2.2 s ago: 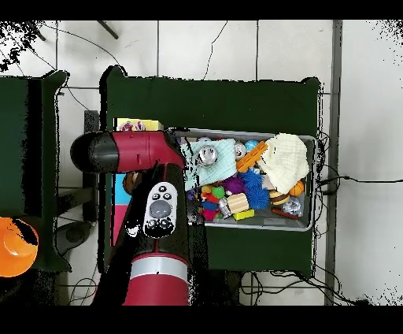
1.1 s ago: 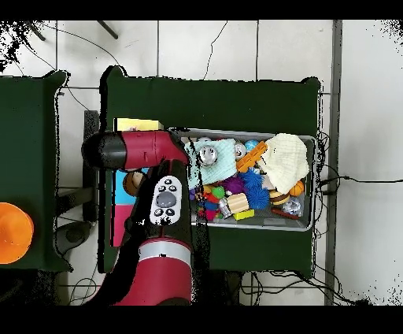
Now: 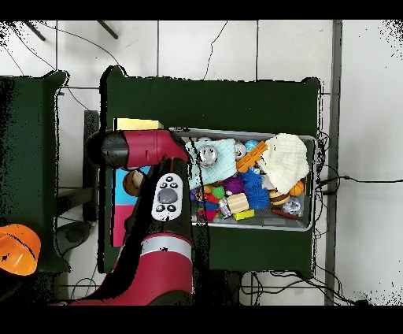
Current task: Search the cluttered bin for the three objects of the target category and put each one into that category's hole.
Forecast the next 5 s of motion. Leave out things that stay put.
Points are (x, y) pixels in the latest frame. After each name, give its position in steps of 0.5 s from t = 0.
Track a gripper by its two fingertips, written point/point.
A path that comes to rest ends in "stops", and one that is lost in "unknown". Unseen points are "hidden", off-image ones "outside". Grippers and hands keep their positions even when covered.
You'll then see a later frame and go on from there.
orange plastic bowl: (14, 250) (17, 239) (5, 226) hidden hidden hidden hidden hidden hidden hidden hidden
gripper: (145, 142)/(145, 142) (139, 138)/(147, 136) (140, 138)/(148, 135) (140, 137)/(148, 135) (140, 138)/(148, 135) (140, 138)/(148, 135) (140, 138)/(148, 136) (138, 140)/(147, 138) (140, 139)/(151, 137) (147, 132)/(161, 130) (148, 131)/(161, 128)

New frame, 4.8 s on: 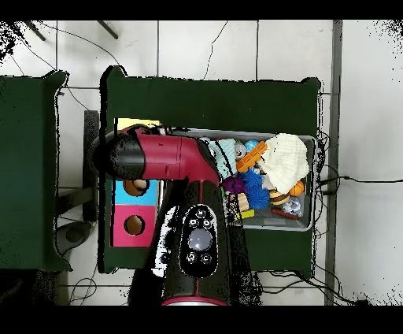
gripper: (147, 131)/(161, 129) (149, 130)/(163, 128) (162, 130)/(175, 129) (190, 131)/(204, 130) (208, 140)/(222, 139) (205, 141)/(218, 139) (200, 143)/(213, 141) (199, 148)/(212, 146) (200, 154)/(212, 151) (200, 157)/(211, 154) (200, 157)/(211, 154)

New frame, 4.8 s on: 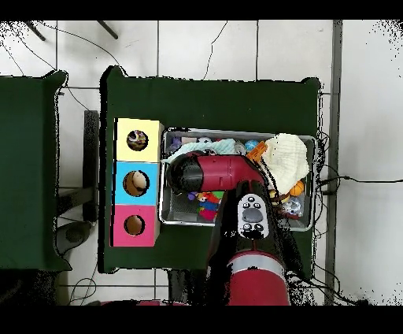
light blue cloth: (201, 164) (201, 164) (201, 164) (202, 164) (208, 161) (229, 154) (241, 147) (237, 149) (239, 161) (264, 168) (274, 172)
gripper: (200, 158)/(211, 155) (202, 153)/(213, 150) (206, 150)/(216, 147) (213, 149)/(217, 148) (216, 149)/(220, 148) (251, 146)/(256, 146) (261, 142)/(266, 142) (250, 143)/(255, 143) (252, 164)/(257, 163) (280, 174)/(285, 174) (296, 174)/(302, 174)

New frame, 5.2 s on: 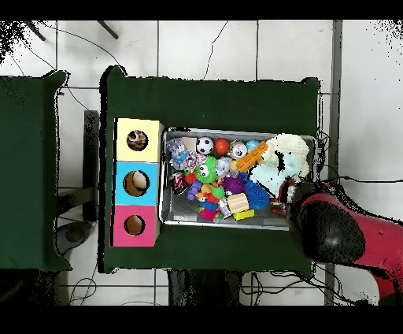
light blue cloth: (275, 173) (272, 180) stops
crushed silver can: hidden hidden (281, 193) (278, 192) stops
gripper: (295, 177)/(300, 177) (292, 184)/(297, 184) (291, 189)/(299, 189) (282, 192)/(297, 190) (272, 173)/(287, 169) (259, 188)/(273, 185) (225, 192)/(239, 188) (199, 192)/(211, 187) (188, 189)/(200, 184) (190, 187)/(202, 181) (195, 182)/(206, 177)

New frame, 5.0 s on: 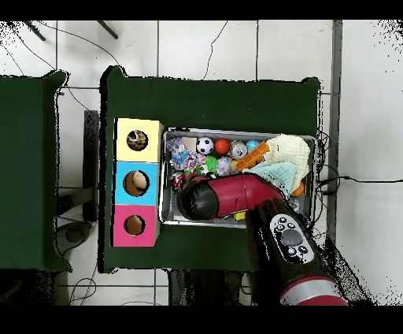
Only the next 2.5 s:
gripper: (195, 182)/(206, 177) (197, 174)/(208, 169) (200, 168)/(211, 163) (200, 166)/(211, 162) (196, 161)/(208, 159) (192, 164)/(203, 161)

